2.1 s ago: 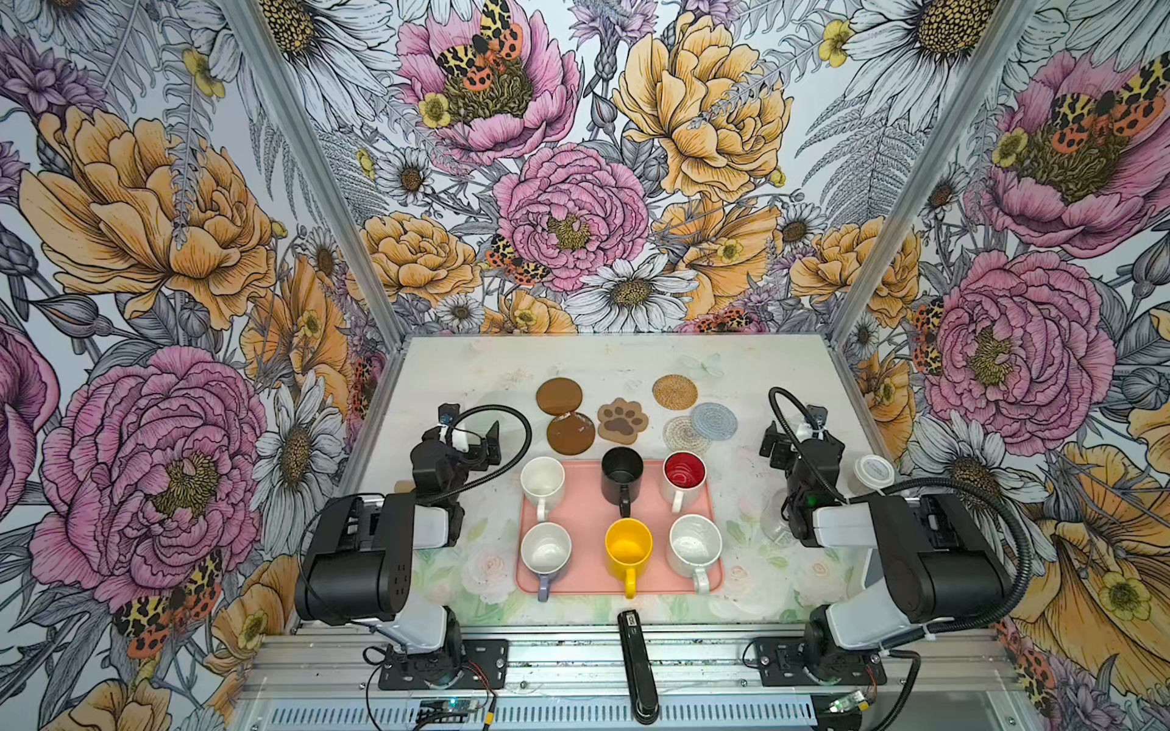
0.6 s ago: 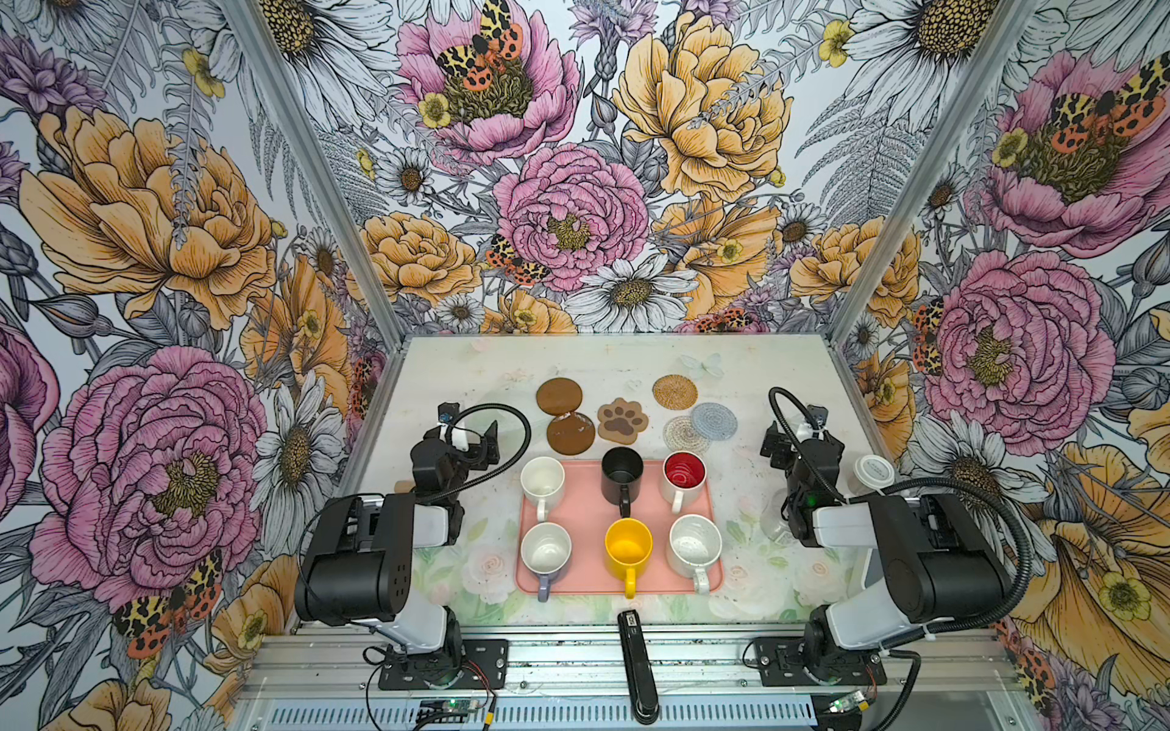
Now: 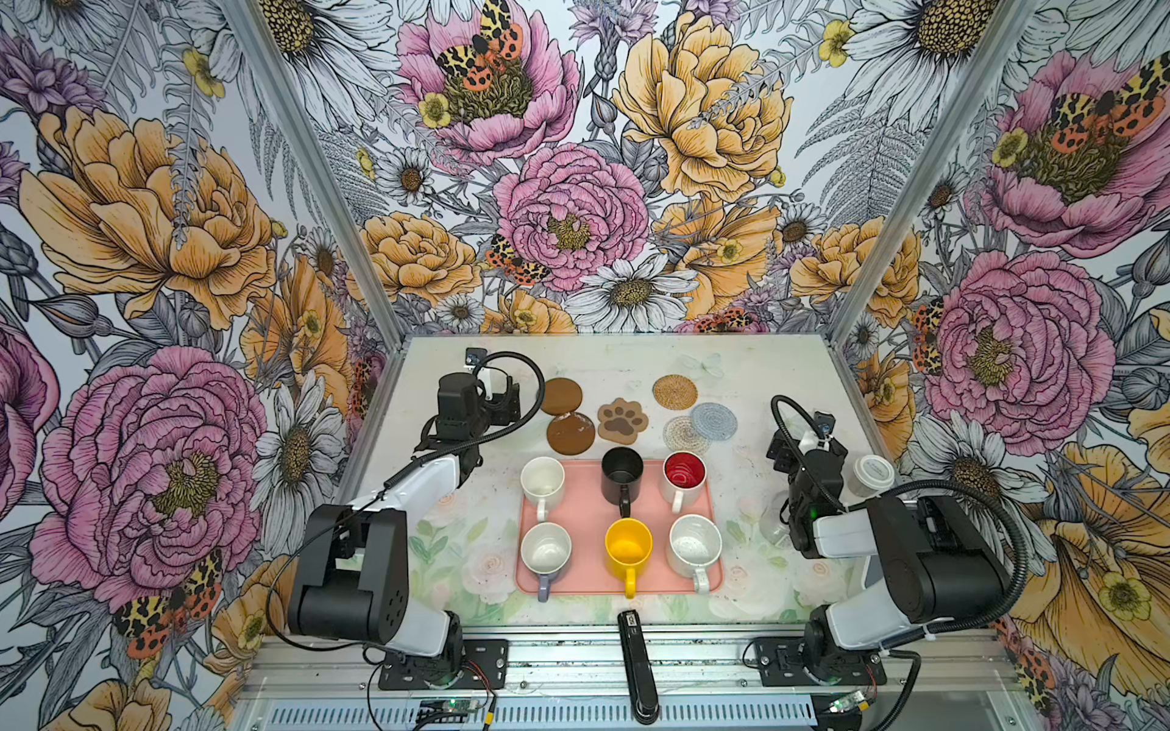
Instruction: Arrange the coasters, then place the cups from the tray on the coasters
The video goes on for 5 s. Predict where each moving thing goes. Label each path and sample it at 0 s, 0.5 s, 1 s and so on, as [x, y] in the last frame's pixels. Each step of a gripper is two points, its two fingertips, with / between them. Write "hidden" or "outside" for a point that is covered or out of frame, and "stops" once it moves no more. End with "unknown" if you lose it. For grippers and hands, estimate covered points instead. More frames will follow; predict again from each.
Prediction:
grey-blue round coaster: [713, 422] [713, 422] [713, 422] [713, 422] [713, 422] [713, 422] [725, 421] [738, 421] [746, 422] stops
robot's left gripper: [478, 385]/[517, 386] [476, 366]/[518, 369] [486, 356]/[526, 357] [476, 363]/[514, 358] [468, 377]/[503, 367] [470, 381]/[505, 371] stops
robot's right gripper: [783, 425]/[826, 436] [815, 386]/[866, 401] [773, 355]/[817, 364] [729, 370]/[757, 379] [722, 405]/[745, 412] [731, 423]/[748, 427] [743, 422]/[752, 423] [764, 422]/[772, 423] [767, 426]/[774, 427] [761, 405]/[769, 406] [696, 415]/[697, 415]

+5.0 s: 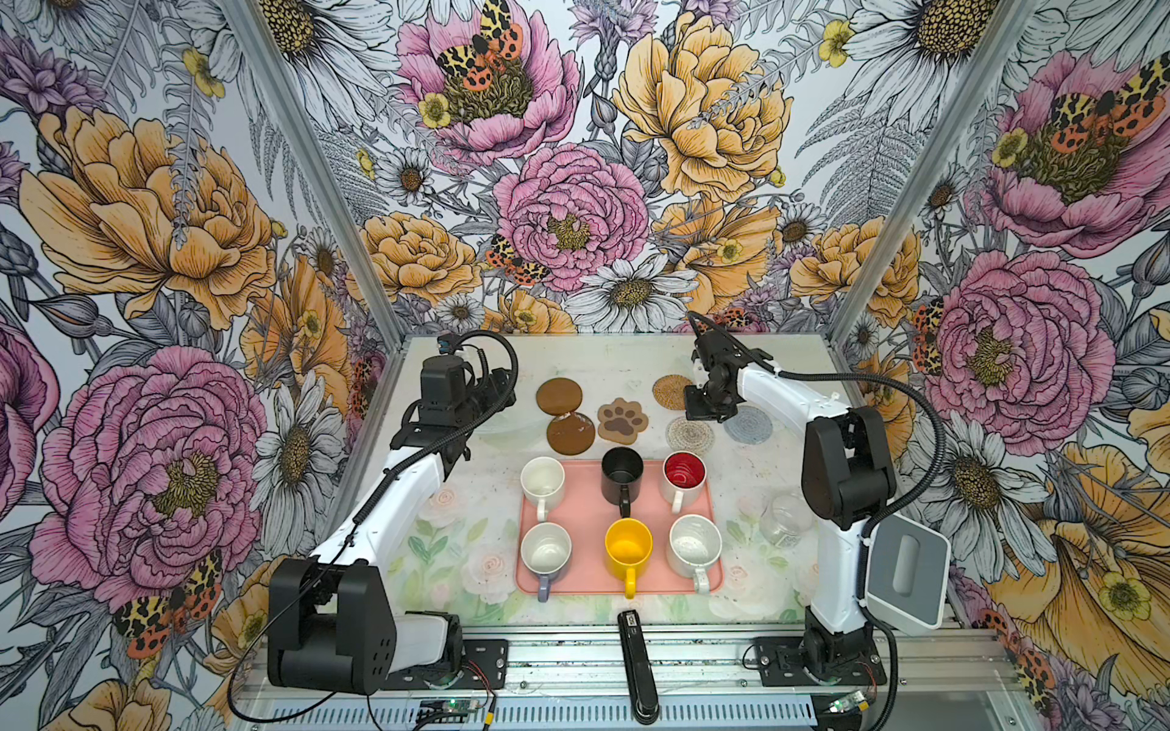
whitish woven coaster: [689, 435] [689, 435] [704, 426] [711, 418] stops
tan wicker coaster: [675, 391] [675, 391] [675, 391] [675, 391] [675, 391] [675, 391] [675, 391] [675, 391] [672, 395] [669, 409] [669, 416]
robot's right gripper: [696, 415]/[697, 415] [693, 430]/[694, 430] [709, 423]/[710, 423] [714, 413]/[715, 413] [714, 408]/[715, 409] [685, 364]/[686, 365] [679, 384]/[680, 384] [671, 394]/[672, 394] [667, 402]/[668, 402] [667, 416]/[668, 416] [667, 424]/[667, 424]

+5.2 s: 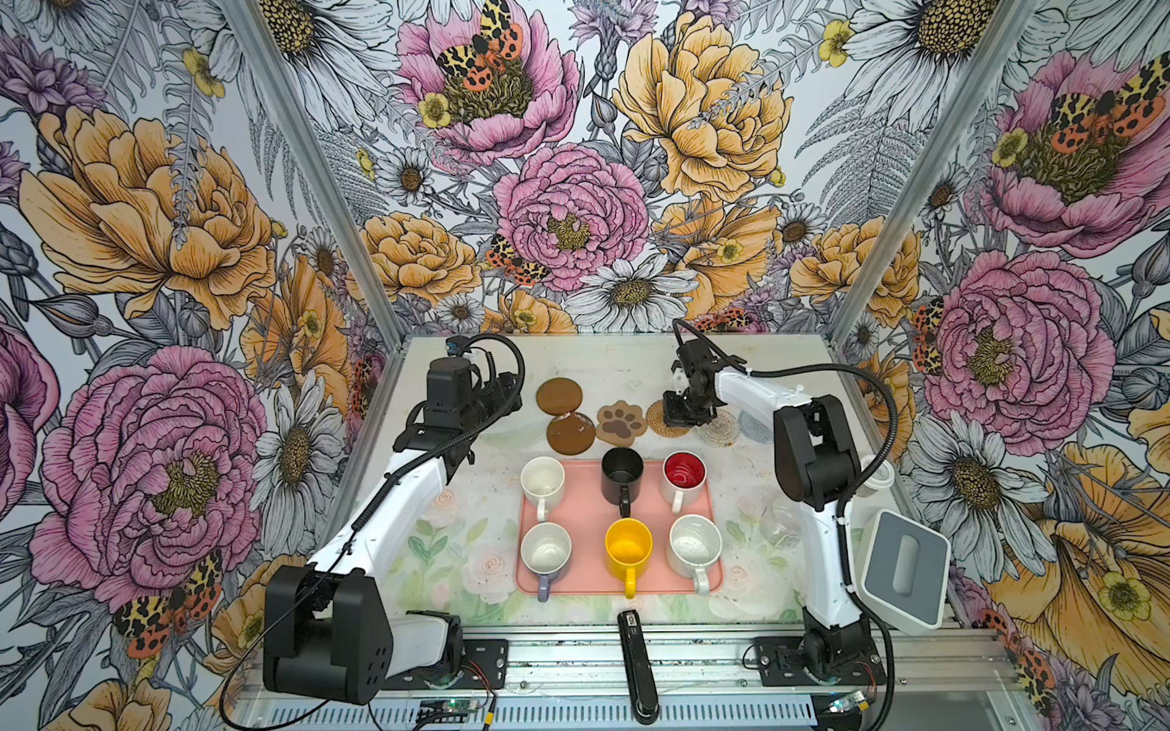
robot's left gripper: [484, 387]/[519, 379] [484, 387]/[518, 379] [484, 386]/[519, 378] [483, 387]/[518, 379] [483, 387]/[518, 379] [508, 354]/[543, 348] [540, 382]/[576, 382] [544, 381]/[581, 381] [545, 389]/[583, 391] stops
robot's right gripper: [667, 424]/[668, 424] [691, 401]/[692, 402] [719, 420]/[720, 420] [719, 423]/[720, 423] [720, 417]/[720, 418] [721, 389]/[726, 390] [713, 381]/[731, 384] [713, 400]/[732, 403] stops

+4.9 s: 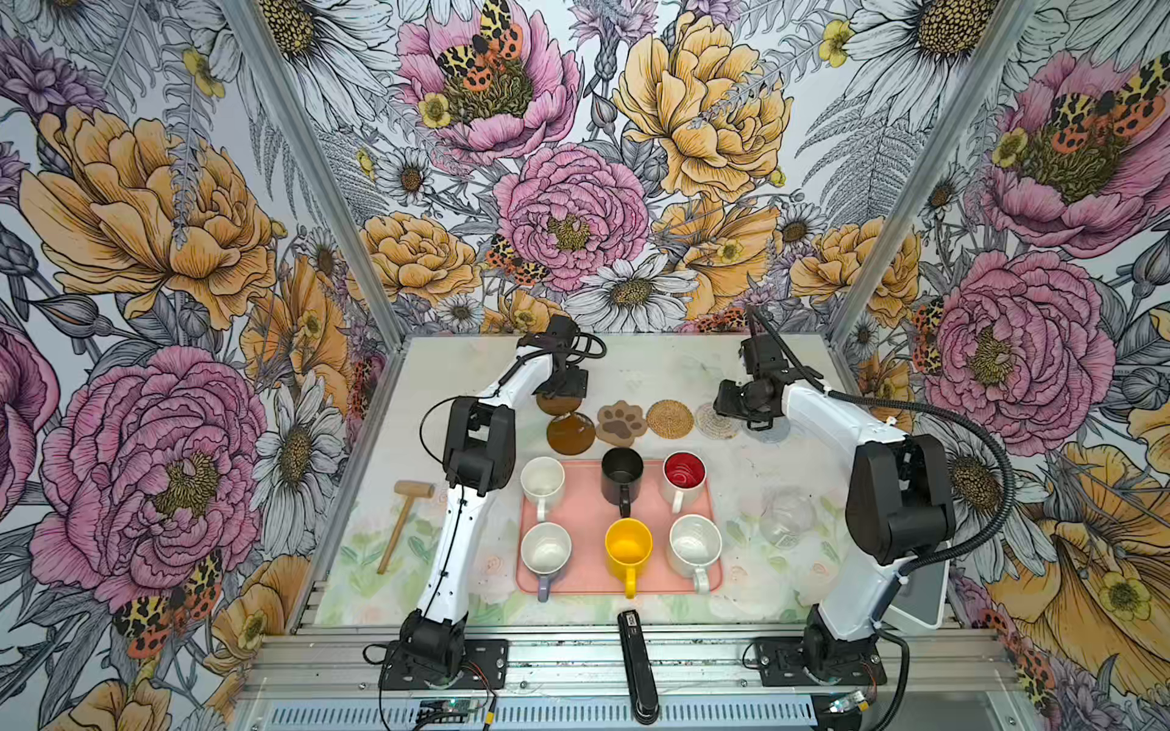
brown round coaster: [559, 397] [555, 397] [552, 397] [545, 398] [529, 403] stops
robot's left gripper: [543, 390]/[580, 392] [555, 388]/[593, 392] [545, 390]/[582, 395] [532, 391]/[567, 394] [516, 400]/[551, 399] [512, 407]/[547, 403] [510, 411]/[543, 404] [519, 413]/[551, 405] [577, 411]/[578, 411] [596, 433]/[596, 433] [595, 444]/[596, 444]

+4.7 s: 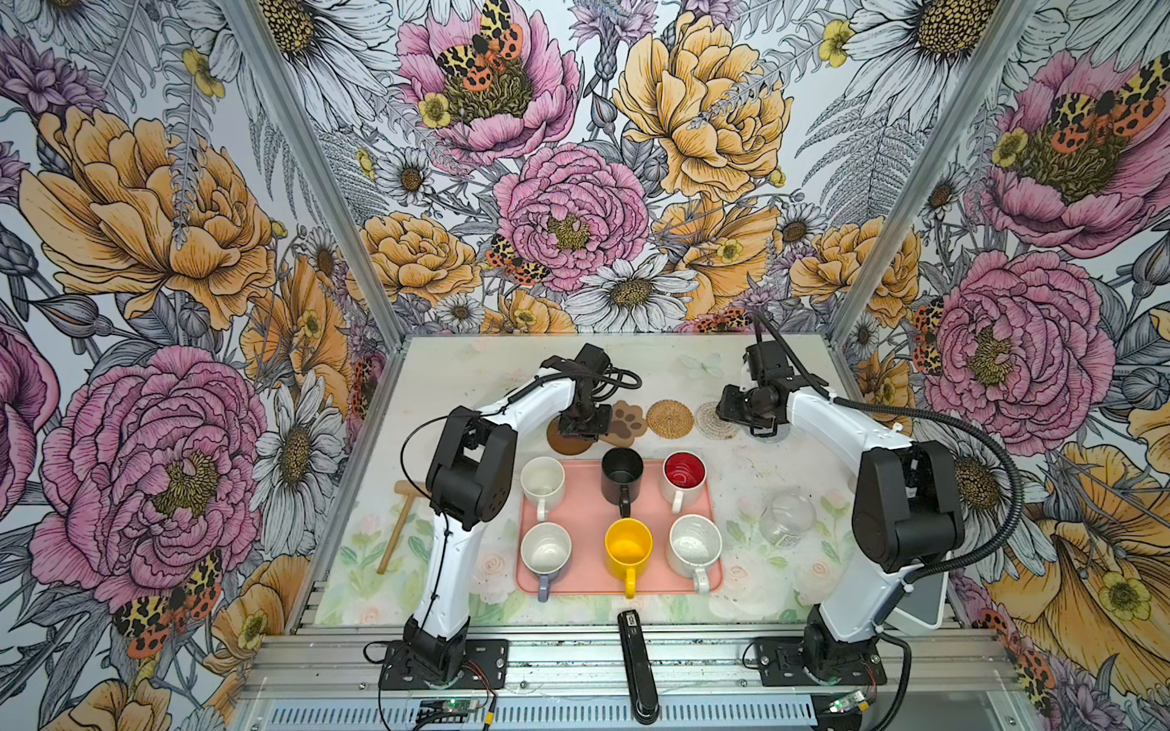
robot's left gripper: [596, 439]/[597, 439] [594, 451]/[595, 451] [590, 443]/[590, 443] [588, 408]/[589, 408] [519, 389]/[519, 389] [513, 436]/[513, 436] [531, 439]/[531, 439] [551, 429]/[551, 429] [546, 423]/[546, 423] [522, 365]/[522, 364] [512, 380]/[512, 380]

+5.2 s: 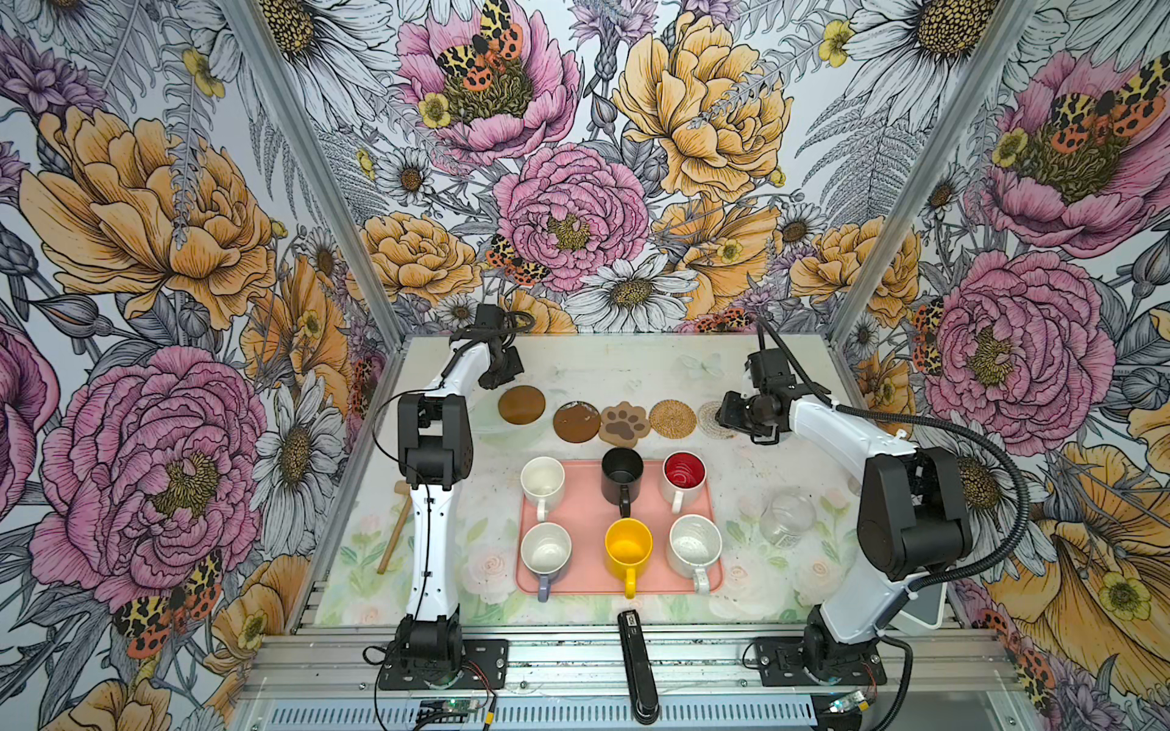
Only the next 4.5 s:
robot's left gripper: [511, 377]/[511, 377] [513, 383]/[513, 383] [523, 389]/[524, 389] [526, 391]/[526, 391] [519, 374]/[519, 374] [541, 353]/[552, 351] [556, 361]/[583, 361] stops
robot's right gripper: [717, 417]/[733, 422] [717, 417]/[733, 422] [717, 417]/[733, 422] [717, 419]/[733, 424] [720, 410]/[737, 415] [714, 412]/[733, 416] [687, 459]/[708, 461] [675, 487]/[698, 489] [670, 498]/[696, 500] [669, 501]/[694, 503]

